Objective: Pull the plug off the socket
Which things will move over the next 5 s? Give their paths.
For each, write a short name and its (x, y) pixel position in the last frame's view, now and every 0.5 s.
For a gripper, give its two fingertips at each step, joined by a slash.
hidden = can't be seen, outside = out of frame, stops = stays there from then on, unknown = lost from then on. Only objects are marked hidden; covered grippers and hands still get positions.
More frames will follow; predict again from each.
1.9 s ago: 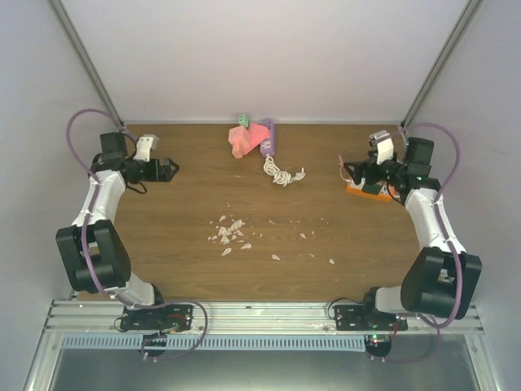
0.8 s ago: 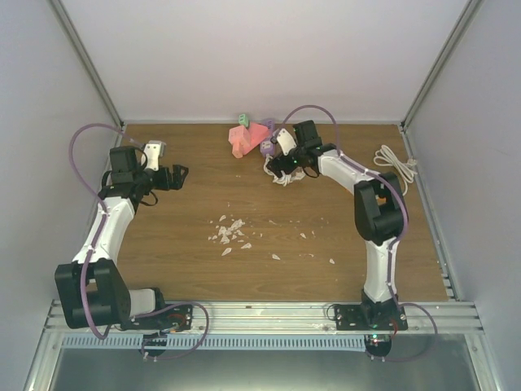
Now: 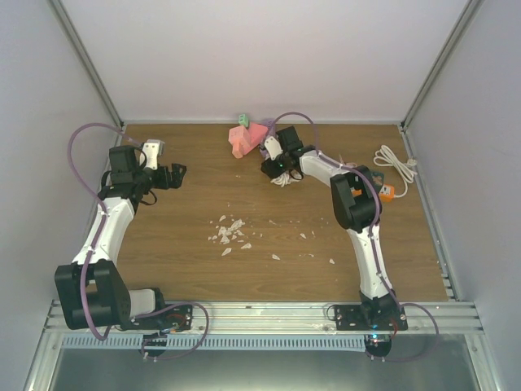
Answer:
small green plug: (243, 120) (247, 121) (252, 139) (252, 163) (256, 179) (256, 179) (256, 179) (248, 189) (233, 216) (231, 231) (231, 231)
small pink plug: (237, 152) (234, 152) (235, 169) (251, 199) (281, 209) (282, 209) (282, 209) (278, 216) (270, 237) (271, 251) (271, 252)
pink cube adapter: (239, 137) (239, 138) (242, 155) (250, 183) (270, 195) (270, 195) (270, 196) (265, 204) (255, 228) (255, 243) (255, 244)
pink triangular socket: (252, 136) (252, 137) (256, 155) (263, 177) (272, 184) (272, 184) (271, 184) (263, 192) (247, 216) (247, 227) (247, 228)
purple power strip with white cord: (267, 138) (269, 142) (273, 161) (279, 177) (285, 178) (286, 178) (285, 178) (274, 183) (256, 205) (256, 215) (256, 216)
robot's left gripper: (159, 166)/(186, 168) (157, 165)/(184, 167) (161, 165)/(188, 169) (164, 165)/(189, 171) (165, 166)/(190, 172) (166, 166)/(191, 173) (166, 166)/(191, 173) (167, 166)/(191, 174) (181, 176)/(200, 196) (200, 198)/(209, 227) (214, 208)/(217, 240)
robot's right gripper: (262, 171)/(272, 163) (262, 175)/(269, 169) (267, 198)/(272, 190) (288, 216)/(292, 208) (307, 212)/(316, 198) (298, 201)/(308, 185) (291, 196)/(299, 182) (284, 199)/(290, 186) (269, 222)/(273, 209) (269, 228)/(272, 211) (268, 219)/(272, 199)

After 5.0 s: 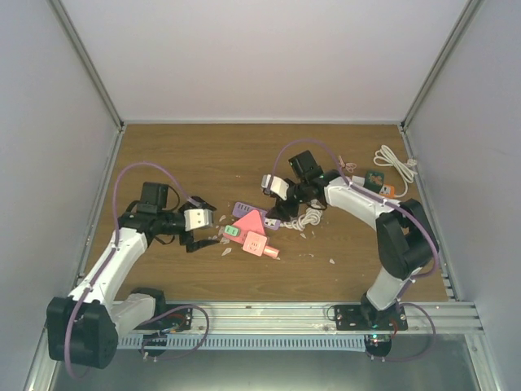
small green plug: (231, 231) (231, 231) (231, 231) hidden hidden hidden (239, 232) (226, 217) (193, 182) hidden hidden
robot's left gripper: (215, 210)/(218, 242) (229, 216)/(227, 246) (233, 217)/(231, 241) (233, 223)/(231, 238) (232, 228)/(231, 237) (232, 230)/(231, 239) (238, 226)/(237, 235) (225, 213)/(225, 222) (188, 179)/(191, 187) (156, 157)/(162, 163) (143, 151)/(148, 157)
robot's right gripper: (267, 217)/(270, 197) (251, 214)/(255, 198) (251, 220)/(255, 208) (248, 219)/(251, 207) (245, 220)/(249, 207) (244, 221)/(247, 208) (244, 221)/(246, 208) (244, 220)/(247, 207) (241, 210)/(246, 193) (247, 192)/(254, 169) (266, 204)/(274, 179)

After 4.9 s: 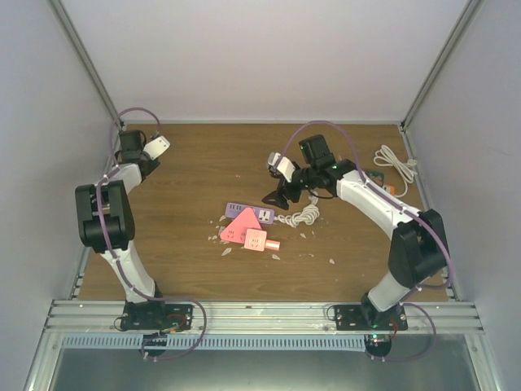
robot's left gripper: (144, 150)/(150, 156) (146, 158)/(151, 163) (153, 158)/(165, 170) (173, 149)/(189, 173) (227, 195)/(231, 226) (247, 224)/(245, 257) (253, 227)/(251, 255) (254, 229)/(254, 248) (256, 228)/(255, 248) stops
robot's right gripper: (263, 201)/(272, 176) (269, 209)/(277, 184) (270, 211)/(277, 184) (282, 238)/(284, 209) (283, 257)/(283, 229) (275, 253)/(275, 229) (272, 253)/(272, 235) (273, 248)/(274, 236) (275, 246)/(276, 237) (280, 246)/(280, 238) (281, 246)/(282, 237)

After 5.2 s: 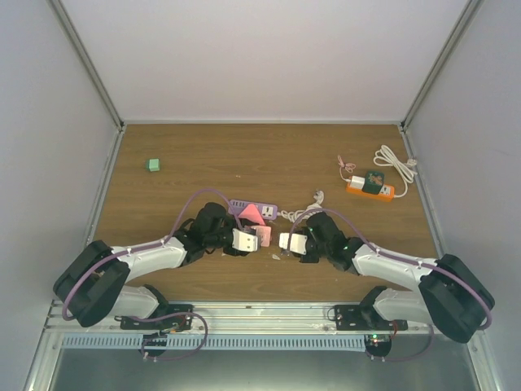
small pink plug: hidden hidden (284, 223) (275, 219) (271, 221) (270, 222) (268, 223) (268, 223) (261, 217) (233, 191) (199, 170)
robot's left gripper: (257, 225)/(256, 244) (255, 223)/(255, 242) (250, 211)/(251, 241) (256, 193)/(253, 224) (269, 205)/(262, 230) (271, 213)/(264, 232) (272, 216)/(267, 230) (272, 214)/(266, 230) (268, 218)/(263, 232) (226, 182)/(229, 196) (193, 168)/(201, 177)
robot's right gripper: (289, 246)/(290, 237) (293, 242)/(294, 233) (283, 229)/(285, 220) (276, 222)/(277, 215) (270, 224)/(270, 220) (269, 224)/(268, 220) (269, 225)/(268, 221) (270, 226)/(268, 222) (274, 225)/(270, 213) (279, 219)/(279, 198) (283, 223)/(288, 196)

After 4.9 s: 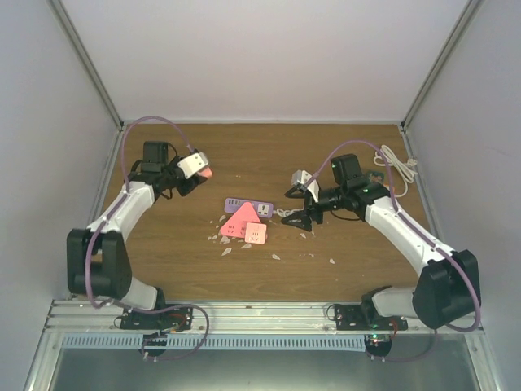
small pink plug: (204, 172) (186, 165) (184, 165) stops
robot's left gripper: (198, 168)/(205, 179) (179, 164)/(188, 170) (176, 165)/(186, 170) (172, 164)/(190, 174) (181, 168)/(198, 181) (216, 197)/(226, 215) (224, 213)/(234, 227) (228, 220)/(239, 232) (233, 219)/(242, 228) stops
robot's right gripper: (282, 221)/(286, 196) (281, 233)/(285, 204) (271, 243)/(273, 212) (266, 248)/(268, 216) (264, 251)/(266, 219) (260, 253)/(261, 221) (260, 253)/(261, 222) (255, 249)/(255, 223) (255, 244)/(255, 224) stops

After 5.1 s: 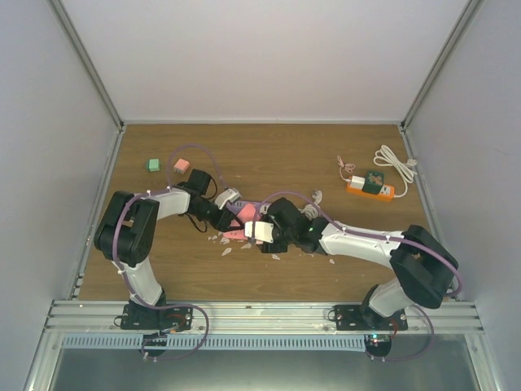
pink cube adapter: (257, 234) (258, 234) hidden hidden (259, 235) (258, 233) hidden (258, 233) (253, 227) (262, 200) (271, 174)
robot's left gripper: (236, 222)/(242, 227) (237, 222)/(243, 227) (238, 222)/(243, 227) (239, 223)/(248, 234) (241, 225)/(249, 234) (242, 226)/(249, 234) (244, 226)/(251, 233) (245, 226)/(251, 233) (243, 224)/(251, 233) (235, 193)/(247, 210) (233, 165)/(247, 194)
robot's right gripper: (257, 245)/(258, 225) (259, 245)/(259, 225) (262, 246)/(260, 227) (260, 246)/(259, 226) (261, 246)/(260, 226) (260, 245)/(261, 225) (264, 248)/(263, 228) (255, 243)/(256, 223) (252, 241)/(252, 219) (263, 218)/(267, 198) (274, 173)/(284, 161)

